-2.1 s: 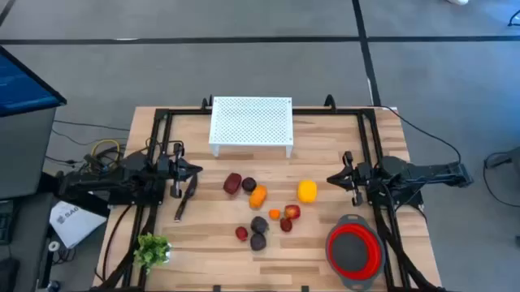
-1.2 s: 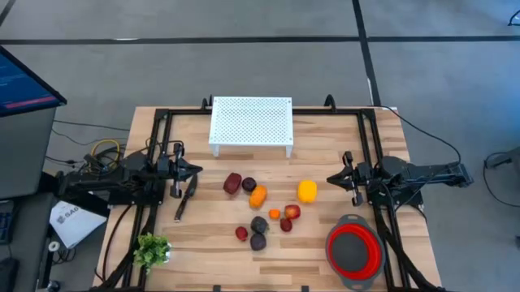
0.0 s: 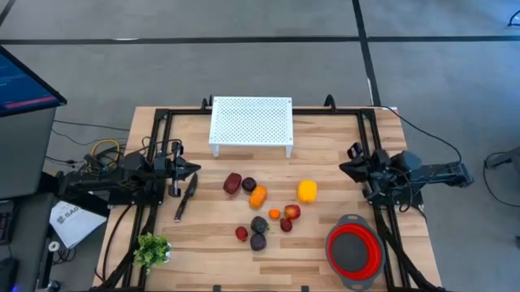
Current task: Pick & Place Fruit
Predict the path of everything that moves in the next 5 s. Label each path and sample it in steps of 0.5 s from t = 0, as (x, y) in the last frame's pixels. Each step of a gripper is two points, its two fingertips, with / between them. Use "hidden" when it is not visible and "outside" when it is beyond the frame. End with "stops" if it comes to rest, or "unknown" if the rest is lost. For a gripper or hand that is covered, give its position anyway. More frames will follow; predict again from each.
red and gray colander: (355, 252) (355, 252) (353, 253) (350, 255) (346, 257) (301, 213) (255, 168) (246, 132) (246, 104) stops
small dark red pomegranate: (286, 225) (286, 225) (286, 225) (286, 225) (286, 225) (282, 223) (277, 221) stops
robot's left gripper: (201, 167)/(201, 167) (201, 163)/(201, 163) (203, 163)/(203, 163) (207, 165)/(207, 165) (207, 165)/(207, 165) (206, 169)/(206, 169) (205, 167)/(205, 168) (207, 169)/(207, 169) stops
robot's right gripper: (339, 166)/(338, 165) (328, 178)/(329, 170) (336, 238)/(328, 225) (332, 240)/(324, 229) (325, 232)/(325, 231) (300, 220)/(300, 219) (267, 153)/(267, 153) (268, 99)/(268, 99) (269, 92)/(270, 92) stops

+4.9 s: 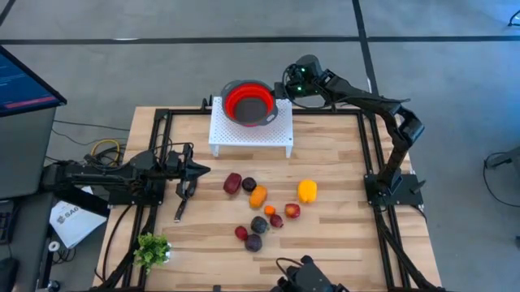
robot's left gripper: (211, 170)/(211, 170) (211, 170)/(211, 170) (211, 170)/(211, 170) (213, 173)/(213, 173) (225, 194)/(224, 198) (231, 178)/(235, 195) (230, 178)/(239, 190) (229, 177)/(238, 189) (230, 183)/(235, 196) stops
robot's right gripper: (270, 93)/(272, 93) (269, 84)/(276, 81) (284, 121)/(288, 114) (286, 184)/(286, 179) (266, 209)/(266, 198) (261, 206)/(261, 192) (261, 206)/(261, 192) (261, 206)/(261, 193) (261, 206)/(261, 192) (244, 209)/(243, 193) (239, 196)/(237, 180)

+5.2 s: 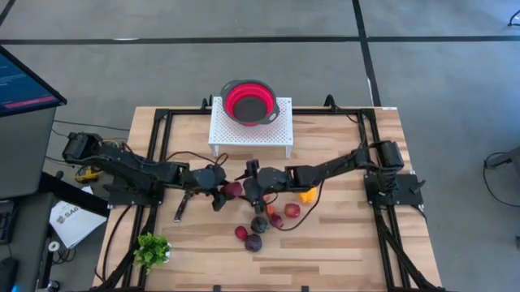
dark red bell pepper: (231, 191) (231, 191) (231, 191) (232, 191) (233, 193) (234, 200) (248, 195) (261, 186) (260, 185) stops
robot's left gripper: (230, 185)/(234, 196) (230, 185)/(234, 196) (230, 184)/(235, 196) (232, 185)/(236, 196) (235, 173)/(237, 191) (222, 183)/(221, 202) (225, 195)/(228, 213) (242, 179)/(246, 197) (246, 180)/(249, 201) (251, 172)/(252, 192) (258, 176)/(259, 196)
robot's right gripper: (238, 195)/(236, 179) (238, 198)/(235, 183) (234, 199)/(231, 182) (234, 197)/(232, 184) (236, 199)/(236, 186) (230, 209)/(233, 195) (255, 205)/(258, 190) (262, 192)/(263, 178) (260, 194)/(262, 179) (259, 192)/(260, 177) (256, 195)/(256, 180)

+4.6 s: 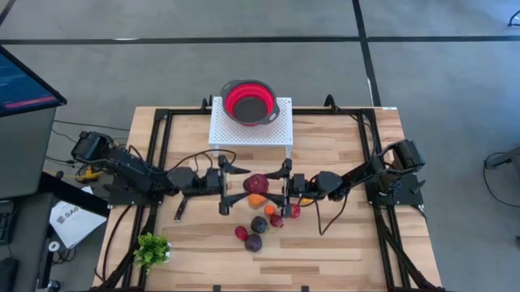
dark red bell pepper: (257, 184) (255, 187) (254, 189) (254, 189) (254, 190) (254, 187) (249, 170) (248, 106) (247, 98) (246, 92) (245, 92)
robot's left gripper: (251, 172)/(253, 192) (258, 178)/(259, 197) (256, 181)/(257, 199) (255, 178)/(256, 199) (255, 182)/(256, 196) (255, 181)/(257, 195) (248, 159)/(252, 173) (245, 96)/(252, 108) (243, 83)/(251, 92) stops
robot's right gripper: (259, 192)/(260, 177) (256, 197)/(257, 182) (256, 197)/(257, 182) (256, 196)/(258, 180) (256, 196)/(257, 181) (260, 198)/(262, 180) (272, 197)/(277, 179) (259, 203)/(264, 186) stops

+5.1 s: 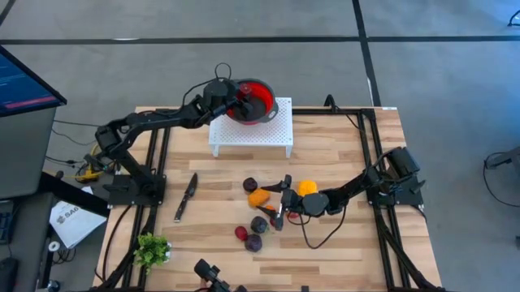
red-yellow apple: (292, 211) (292, 211) (292, 211) (292, 211) (292, 210) (292, 210) hidden hidden (279, 208) (272, 173) (265, 137)
robot's left gripper: (240, 86)/(250, 94) (239, 85)/(252, 94) (235, 75)/(248, 86) (259, 142)/(261, 159) (244, 184)/(245, 199) (238, 180)/(241, 193) stops
robot's right gripper: (256, 206)/(261, 189) (256, 206)/(261, 189) (256, 206)/(261, 189) (266, 204)/(272, 186) (292, 207)/(298, 190) (290, 215)/(292, 198) (289, 214)/(290, 199) (292, 213)/(293, 202) (269, 213)/(269, 201) (246, 142)/(250, 130) (249, 97)/(256, 87)

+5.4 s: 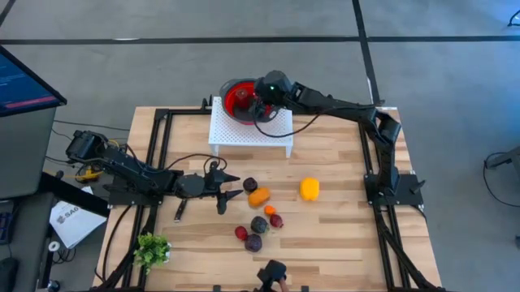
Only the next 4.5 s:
red-yellow apple: (260, 109) (245, 112) (253, 108) stops
yellow bell pepper: (310, 189) (310, 189) (310, 189) (310, 189) (310, 190) (311, 191) (312, 193) (310, 198) (279, 196) (261, 189)
robot's left gripper: (240, 180)/(243, 191) (240, 179)/(243, 190) (240, 182)/(243, 193) (240, 180)/(243, 191) (240, 177)/(243, 188) (240, 177)/(243, 188) (236, 179)/(239, 189) (235, 178)/(239, 189) (237, 178)/(240, 188) (245, 184)/(243, 201)
robot's right gripper: (250, 98)/(257, 88) (249, 99)/(257, 89) (261, 128)/(264, 119) (302, 173)/(303, 168) (304, 184)/(308, 177) (305, 188)/(319, 176) (299, 191)/(314, 181) (303, 198)/(314, 189) (256, 205)/(258, 189) (252, 199)/(253, 179)

